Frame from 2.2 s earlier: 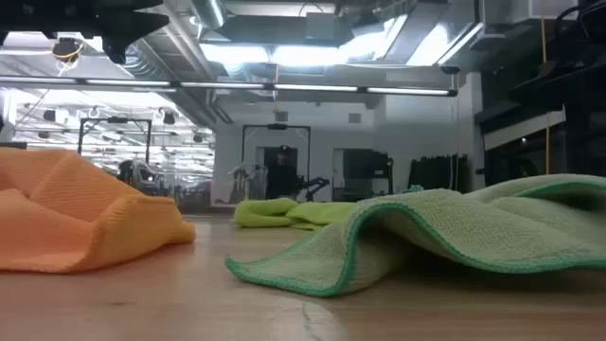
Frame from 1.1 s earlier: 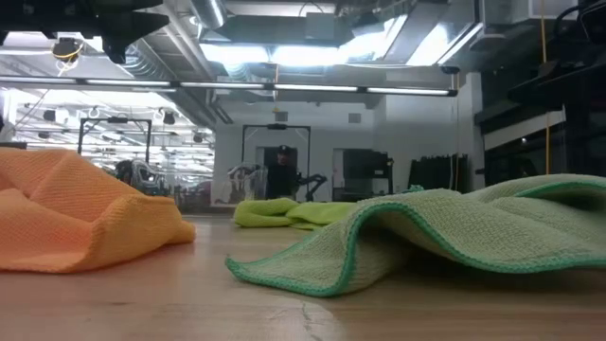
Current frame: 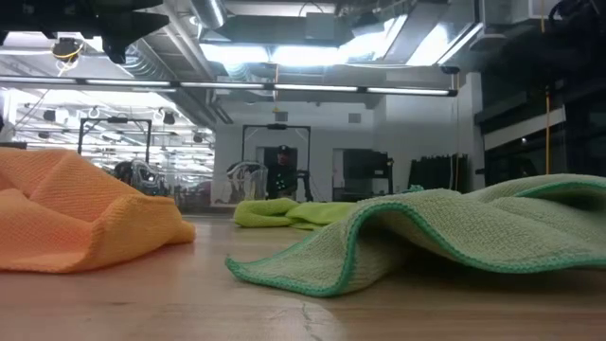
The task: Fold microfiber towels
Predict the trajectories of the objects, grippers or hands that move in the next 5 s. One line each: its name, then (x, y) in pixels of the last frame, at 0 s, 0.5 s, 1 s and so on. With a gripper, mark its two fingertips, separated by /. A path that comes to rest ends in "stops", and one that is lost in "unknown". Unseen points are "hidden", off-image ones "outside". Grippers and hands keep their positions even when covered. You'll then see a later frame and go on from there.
teal microfiber towel: hidden hidden hidden hidden hidden hidden hidden hidden hidden (421, 194) (408, 159)
robot's right gripper: (500, 51)/(485, 68) (481, 36)/(474, 55) (435, 78)/(441, 84) (434, 175)/(446, 174) (435, 215)/(448, 212) (426, 215)/(438, 211) (428, 215)/(435, 214) (433, 222)/(439, 221) (435, 223)/(437, 222) (403, 166)/(404, 166) (400, 71)/(400, 71)

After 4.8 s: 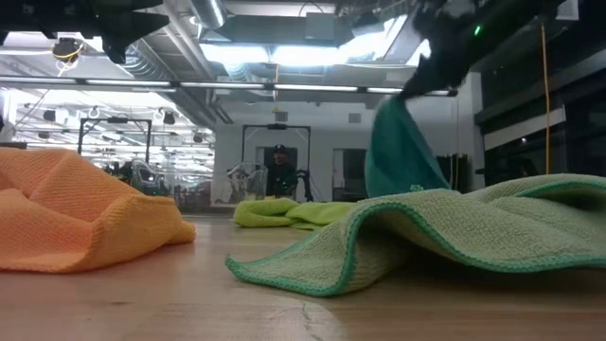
teal microfiber towel: (409, 169) (405, 144) (387, 99) (414, 100) (370, 106) (354, 120) (352, 122) (346, 119) (337, 115) (328, 112) (311, 112)
robot's left gripper: (170, 19)/(164, 2) (170, 19)/(164, 2) (170, 18)/(164, 3) (168, 9)/outside outside (172, 4)/outside (178, 3)/outside (216, 15)/(217, 2) (274, 37)/(281, 30) (282, 77)/(286, 70) (288, 83)/(290, 72)
robot's right gripper: (396, 99)/(396, 99) (394, 34)/(394, 34) outside outside outside (352, 0)/(352, 1) outside outside outside outside outside

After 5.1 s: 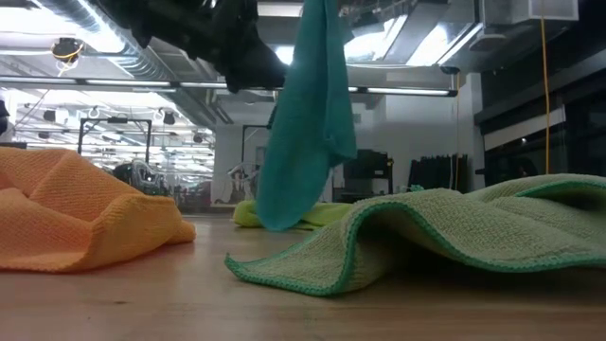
teal microfiber towel: (308, 112) (321, 116) (319, 116) (328, 120) (325, 122) (328, 127) (323, 138) (316, 138) (311, 124) (315, 142) (322, 154)
robot's left gripper: (289, 83)/(290, 73) (292, 117)/(295, 112) (295, 115)/(294, 106) (293, 117)/(291, 108) (300, 133)/(300, 126) (298, 130)/(298, 130) (284, 121)/(284, 121) (291, 60)/(291, 60) (293, 44)/(293, 44) (287, 92)/(287, 92) (294, 84)/(294, 84)
robot's right gripper: outside outside outside outside outside outside (335, 27)/(335, 27) (341, 48)/(341, 48) (344, 60)/(344, 60) (343, 88)/(343, 88) (359, 85)/(359, 85)

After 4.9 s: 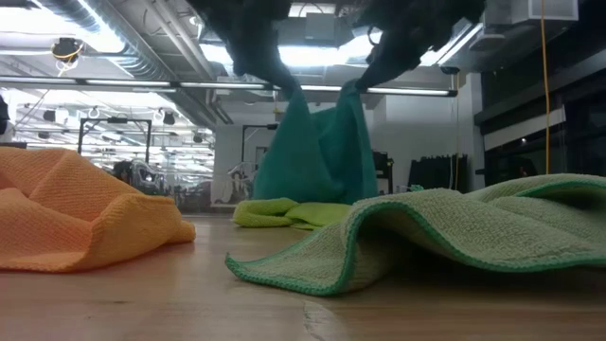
teal microfiber towel: (318, 156) (336, 147) (354, 138) (364, 146) (365, 160) (367, 149) (398, 134) (438, 114) (467, 83) (461, 94) (439, 103)
robot's left gripper: (293, 88)/(293, 88) (311, 18)/(311, 18) (338, 17)/(338, 17) (325, 70)/(325, 70) (310, 127)/(310, 127) (323, 85)/(323, 85) (354, 60)/(354, 60) (373, 13)/(373, 13) outside (371, 12)/(371, 12) (353, 31)/(353, 31)
robot's right gripper: (357, 87)/(357, 87) (357, 68)/(357, 68) (387, 59)/(387, 59) (393, 83)/(393, 83) (389, 124)/(389, 124) (400, 94)/(400, 94) (457, 81)/(457, 81) (552, 54)/(552, 54) outside outside outside

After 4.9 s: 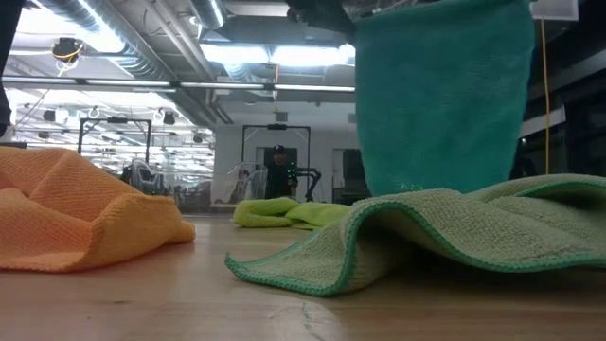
teal microfiber towel: (441, 100) (429, 112) (423, 132) (421, 160) (415, 173) (410, 182) (413, 191) (419, 196) hidden hidden hidden
robot's left gripper: (352, 32)/(352, 32) (347, 40)/(347, 40) (351, 90)/(351, 90) (339, 113)/(339, 113) (320, 123)/(320, 123) (333, 151)/(333, 151) (339, 166)/(339, 166) (347, 174)/(347, 174) (339, 174)/(341, 177) (320, 154)/(322, 157) (288, 146)/(291, 148)
robot's right gripper: outside (465, 18)/(465, 18) (480, 60)/(480, 60) (521, 118)/(521, 118) (517, 143)/(517, 143) (495, 152)/(495, 152) (510, 182)/(510, 182) (510, 191)/(511, 190) (507, 194)/(514, 188) (506, 192)/(515, 186) (465, 185)/(474, 182)

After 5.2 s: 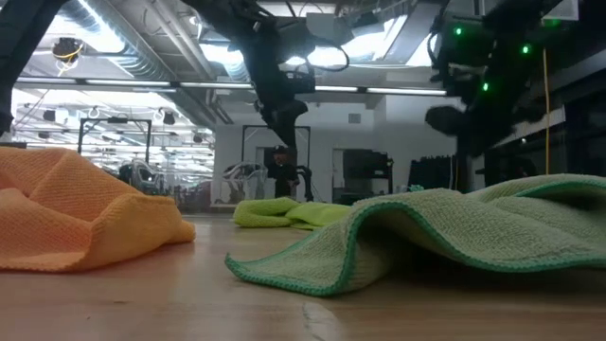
robot's left gripper: (290, 145)/(293, 147) (294, 143)/(297, 144) (298, 141)/(300, 143) (300, 140)/(303, 142) (305, 137)/(308, 139) (305, 137)/(308, 139) (306, 137)/(309, 139) (311, 136)/(314, 138) stops
robot's right gripper: (460, 160)/(472, 157) (456, 148)/(467, 153) (466, 186)/(478, 192) (488, 204)/(502, 208) (484, 218)/(499, 222) (479, 220)/(490, 223) (465, 203)/(465, 204) (485, 214)/(485, 214) (473, 191)/(475, 192) (493, 162)/(496, 163) (499, 170)/(502, 170)

